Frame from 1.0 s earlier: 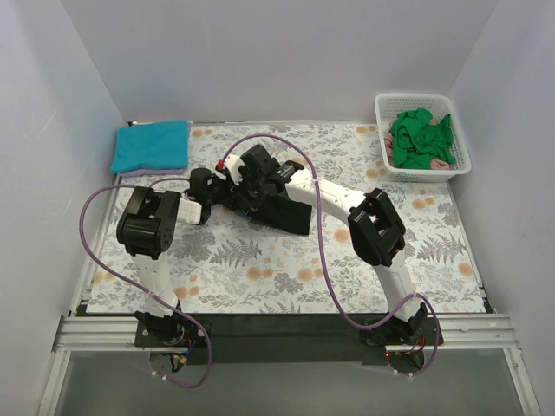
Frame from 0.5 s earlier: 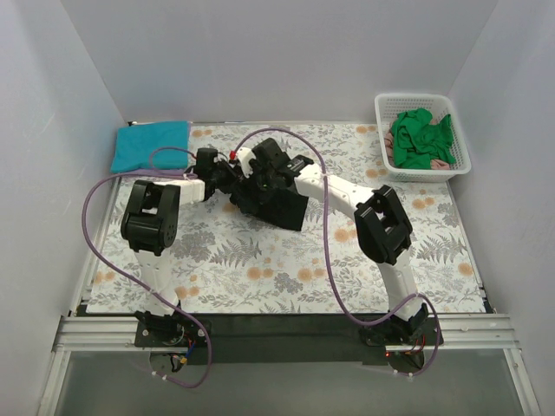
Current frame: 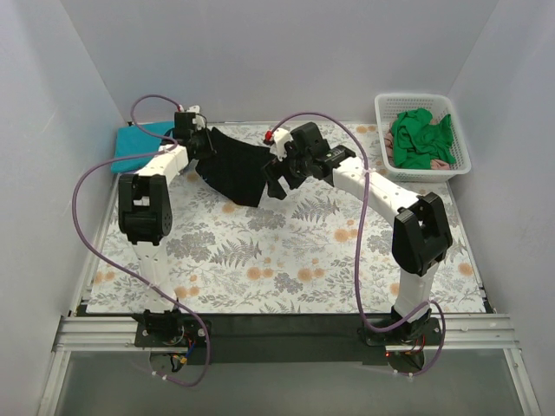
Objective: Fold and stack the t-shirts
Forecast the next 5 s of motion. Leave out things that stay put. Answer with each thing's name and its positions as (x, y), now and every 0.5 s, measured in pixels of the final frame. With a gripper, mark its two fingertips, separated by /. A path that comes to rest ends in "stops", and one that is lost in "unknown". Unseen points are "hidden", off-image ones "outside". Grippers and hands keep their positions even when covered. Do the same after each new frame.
black folded t-shirt: (232, 166) (203, 143) (188, 130) (183, 125) (178, 119) (175, 113) (171, 117) (166, 127) (160, 133) (157, 138) (154, 142)
robot's left gripper: (212, 152)/(214, 152) (184, 117)/(186, 116) (177, 112)/(179, 112) (174, 102)/(176, 102) (172, 97)/(174, 97) (168, 90)/(171, 90) (160, 97)/(162, 97) (151, 109)/(153, 110) (134, 119)/(136, 119) (115, 133)/(135, 134) (83, 99)/(111, 99)
robot's right gripper: (268, 194)/(285, 177) (270, 199)/(286, 182) (271, 203)/(287, 186) (270, 203)/(286, 186) (270, 203)/(286, 186) (270, 204)/(286, 187) (270, 204)/(286, 187) (270, 205)/(286, 188) (270, 208)/(286, 192) (270, 210)/(286, 194) (274, 201)/(291, 183)

